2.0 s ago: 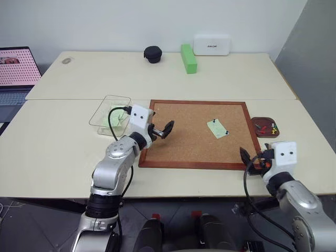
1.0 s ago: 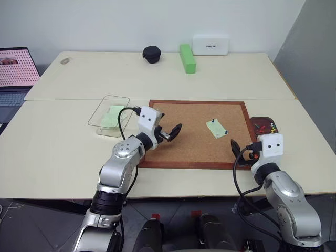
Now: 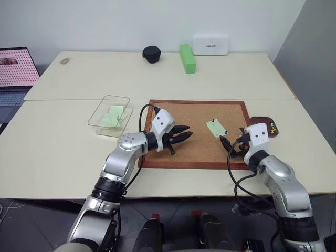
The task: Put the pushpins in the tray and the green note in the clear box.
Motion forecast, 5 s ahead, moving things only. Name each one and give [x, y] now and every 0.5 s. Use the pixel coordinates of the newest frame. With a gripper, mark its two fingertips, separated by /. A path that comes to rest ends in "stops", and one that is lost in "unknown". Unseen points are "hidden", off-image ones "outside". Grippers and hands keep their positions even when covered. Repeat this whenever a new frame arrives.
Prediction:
wood-framed cork board: [198, 134] [198, 134] [198, 134] [196, 134] [196, 134] [201, 134] [202, 135] stops
left gripper: [190, 127]/[193, 133] [191, 134]/[191, 135] [191, 140]/[191, 141] [190, 140]/[190, 142] [190, 140]/[190, 142] [192, 141]/[192, 142] stops
right gripper: [220, 136]/[240, 128] [216, 125]/[236, 119] [203, 122]/[220, 115] [206, 120]/[212, 117] [208, 119]/[211, 117] [212, 118]/[214, 116] [218, 109]/[220, 108] [242, 109]/[244, 107] [268, 112]/[270, 110] [264, 116]/[266, 115] [258, 121]/[265, 115]

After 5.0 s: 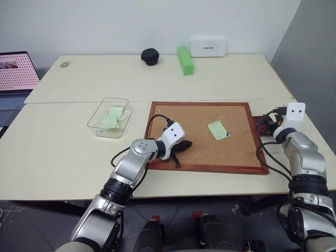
blue pushpin: [227, 134] [216, 132] [217, 133] hidden hidden hidden hidden hidden hidden hidden [254, 124]
green paper note: [218, 130] [207, 130] [208, 130] [209, 130] stops
wood-framed cork board: [203, 137] [191, 137] [192, 137] stops
left gripper: [192, 142]/[192, 144] [182, 143]/[182, 145] [184, 143]/[184, 144] stops
right gripper: [258, 121]/[265, 115] [257, 120]/[264, 112] [218, 128]/[226, 122] [213, 132]/[220, 127] [215, 132]/[217, 130] [216, 132]/[217, 130] [232, 115]/[234, 113] [252, 118]/[254, 116] [252, 123]/[259, 117] [229, 129]/[241, 120] [202, 135]/[215, 126]

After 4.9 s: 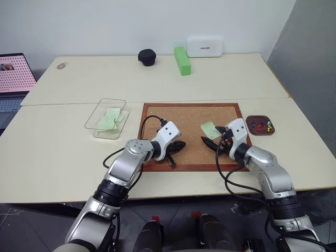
blue pushpin: [261, 124] [261, 124] [261, 124] hidden hidden hidden [268, 125] [268, 125] [268, 125] hidden hidden
green paper note: [211, 130] [212, 125] [213, 119] [219, 114] [231, 106] [214, 102] [202, 109] [198, 107] [197, 104] [206, 114] [216, 124]
left gripper: [186, 143]/[186, 144] [186, 143]/[186, 144] [186, 143]/[186, 144] [186, 143]/[186, 144] [193, 135]/[193, 137] [195, 103]/[191, 114] [200, 99]/[194, 118] [201, 101]/[197, 112] [200, 103]/[198, 106] [209, 113]/[208, 115] [218, 123]/[218, 125]
right gripper: [201, 137]/[215, 127] [206, 128]/[216, 122] [212, 120]/[217, 117] [220, 112]/[222, 110] [229, 106]/[231, 103] [212, 103]/[215, 100] [195, 113]/[198, 110] [192, 115]/[195, 112] [193, 115]/[195, 112] [215, 119]/[219, 114] [237, 122]/[243, 116]

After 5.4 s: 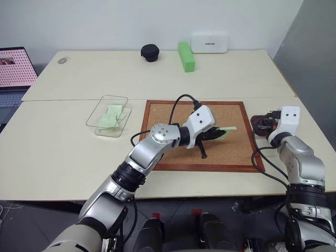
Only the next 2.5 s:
green paper note: [224, 132] [206, 120] [184, 104] [153, 90] hidden [116, 111]
left gripper: [226, 131]/[226, 132] [208, 117]/[208, 119] [186, 101]/[187, 103] [144, 90]/[149, 91] [117, 96]/[129, 96] [103, 99]/[131, 99]
right gripper: [255, 125]/[262, 118] [239, 121]/[251, 111] [222, 118]/[238, 105] [202, 117]/[219, 101] [194, 116]/[211, 100] [195, 116]/[212, 101]

